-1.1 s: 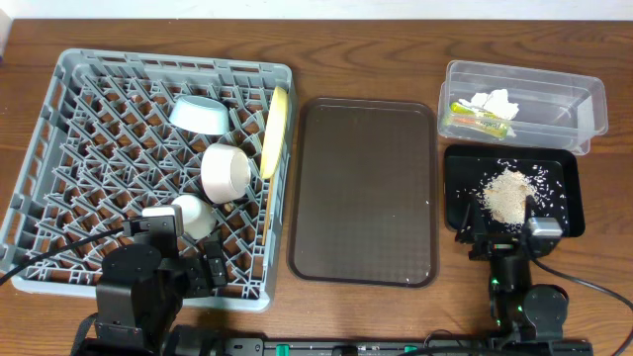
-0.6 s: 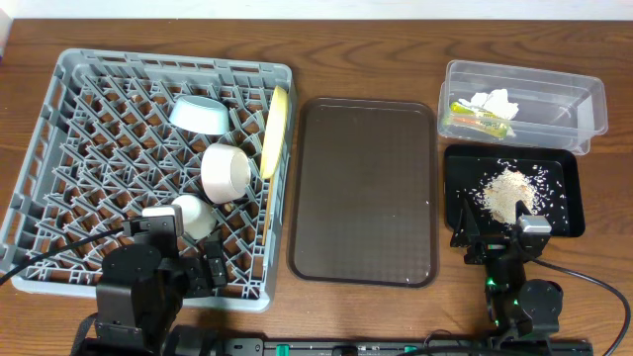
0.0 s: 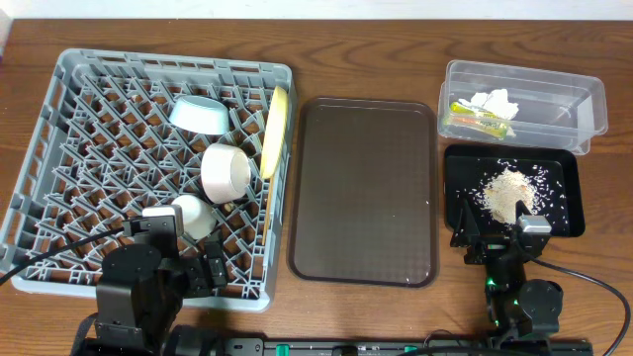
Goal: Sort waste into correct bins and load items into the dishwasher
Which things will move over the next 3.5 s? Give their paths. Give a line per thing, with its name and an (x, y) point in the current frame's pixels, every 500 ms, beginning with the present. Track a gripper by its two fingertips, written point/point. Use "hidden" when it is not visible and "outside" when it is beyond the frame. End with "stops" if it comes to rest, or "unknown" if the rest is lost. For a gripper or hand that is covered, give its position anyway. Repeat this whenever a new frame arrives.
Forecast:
robot's left gripper: (163, 235)/(220, 234) (160, 233)/(216, 230) (171, 210)/(221, 205) (178, 203)/(227, 200) stops

